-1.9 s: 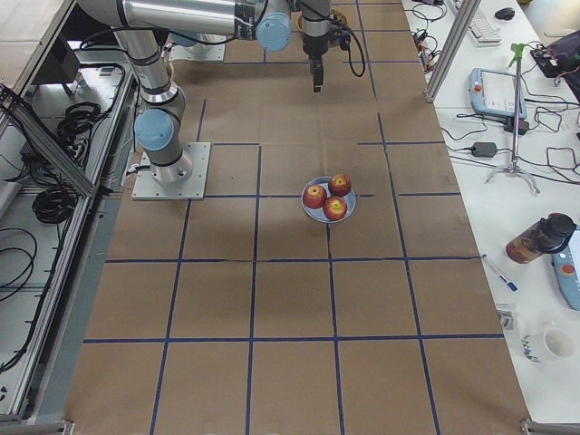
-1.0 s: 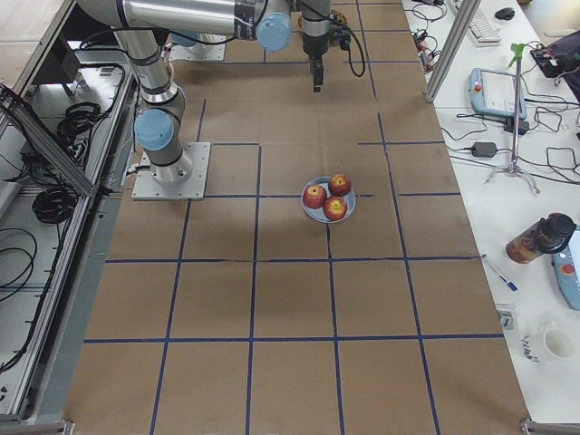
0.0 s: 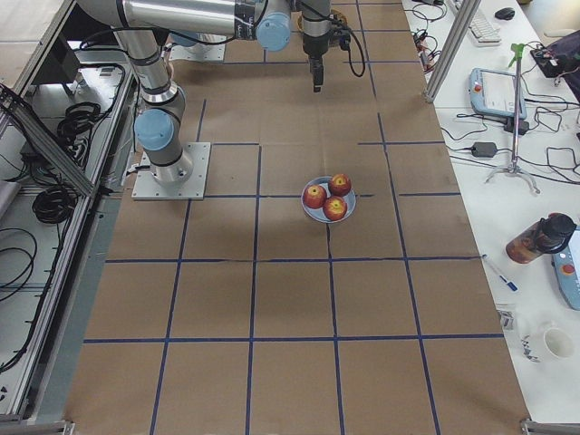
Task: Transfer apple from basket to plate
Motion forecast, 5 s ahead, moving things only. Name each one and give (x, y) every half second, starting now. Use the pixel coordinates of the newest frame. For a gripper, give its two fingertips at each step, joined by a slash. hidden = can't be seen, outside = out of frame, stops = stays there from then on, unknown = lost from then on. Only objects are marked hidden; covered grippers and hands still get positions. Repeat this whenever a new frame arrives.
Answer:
left gripper: outside outside outside outside outside outside (317, 9)/(317, 3) (319, 20)/(319, 13) (319, 22)/(319, 15) (320, 23)/(320, 17) (319, 30)/(319, 23)

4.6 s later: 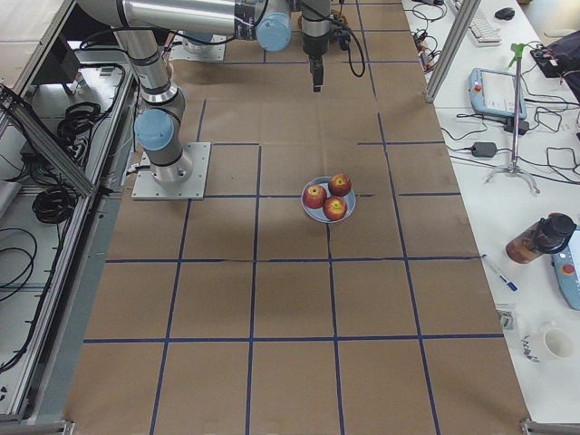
left gripper: (320, 24)/(320, 17) (319, 32)/(319, 26) (317, 49)/(317, 42) (313, 88)/(313, 80) (314, 99)/(314, 90) (315, 92)/(315, 83) (315, 82)/(315, 73) (315, 75)/(315, 66) outside outside outside

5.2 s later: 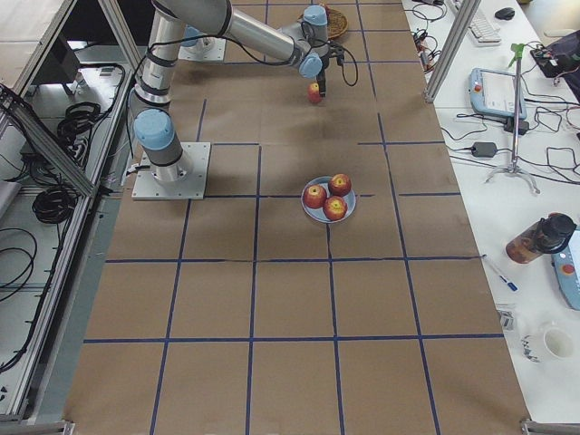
red-yellow apple: (315, 93) (316, 93) (320, 97) (328, 113) (337, 129) (336, 158) (333, 173) (331, 183) stops
right gripper: (323, 97)/(321, 87) (319, 100)/(318, 91) (321, 105)/(320, 96) (330, 121)/(328, 111) (340, 137)/(337, 127) (341, 167)/(336, 156) (337, 182)/(332, 170) (335, 186)/(330, 175) (335, 168)/(331, 157) (335, 150)/(332, 139) (330, 128)/(328, 117)

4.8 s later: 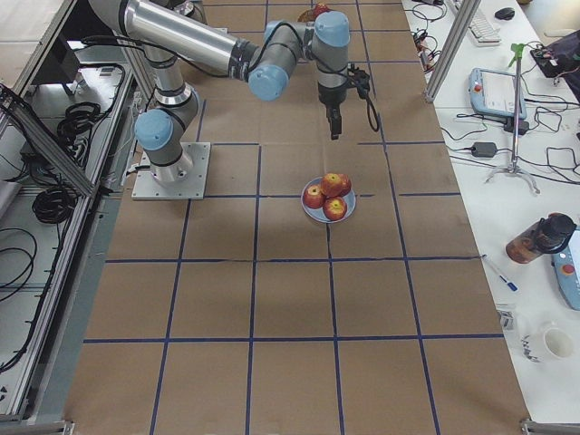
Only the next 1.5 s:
right gripper: (335, 140)/(333, 129) (324, 111)/(322, 101) (316, 90)/(315, 80) (316, 89)/(315, 80)

